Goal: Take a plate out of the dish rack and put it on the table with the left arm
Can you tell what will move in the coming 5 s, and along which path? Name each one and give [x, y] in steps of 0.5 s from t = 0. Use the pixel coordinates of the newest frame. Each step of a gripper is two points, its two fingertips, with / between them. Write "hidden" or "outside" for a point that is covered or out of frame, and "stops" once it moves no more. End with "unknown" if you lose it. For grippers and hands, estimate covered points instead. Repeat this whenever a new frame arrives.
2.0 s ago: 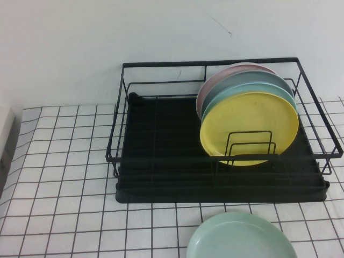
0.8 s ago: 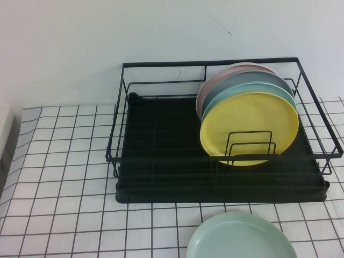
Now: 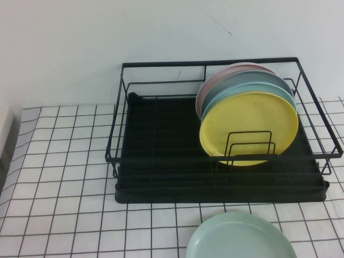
yellow plate: [249, 128] [249, 128] [249, 128] [249, 128] [249, 128] [249, 128] [250, 128] [251, 130] [255, 138] [260, 146] [261, 181]
robot's left gripper: outside [43, 209]/[43, 209] [117, 114]/[117, 114] [222, 103]/[222, 103] [233, 84]/[242, 99] [235, 90]/[242, 104] [231, 91]/[238, 104] [233, 90]/[236, 94] [241, 41]/[244, 43] [235, 76]/[237, 77] [250, 148]/[252, 150]

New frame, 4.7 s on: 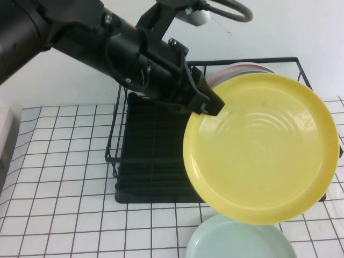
yellow plate: [261, 149] [260, 202] [257, 236] [252, 242] [248, 248] [246, 252] [245, 255] [244, 257] stops
robot's left gripper: [228, 96]/[230, 97] [256, 188]/[259, 190] [230, 200]/[233, 201] [228, 207]/[230, 208] [225, 211]/[228, 212] [211, 208]/[230, 219] [223, 191]/[225, 192] [195, 167]/[195, 167] [134, 244]/[134, 244] [121, 208]/[121, 208] outside

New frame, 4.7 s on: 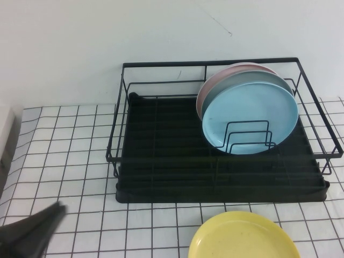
robot's left gripper: [73, 198]/[73, 198] outside outside stops

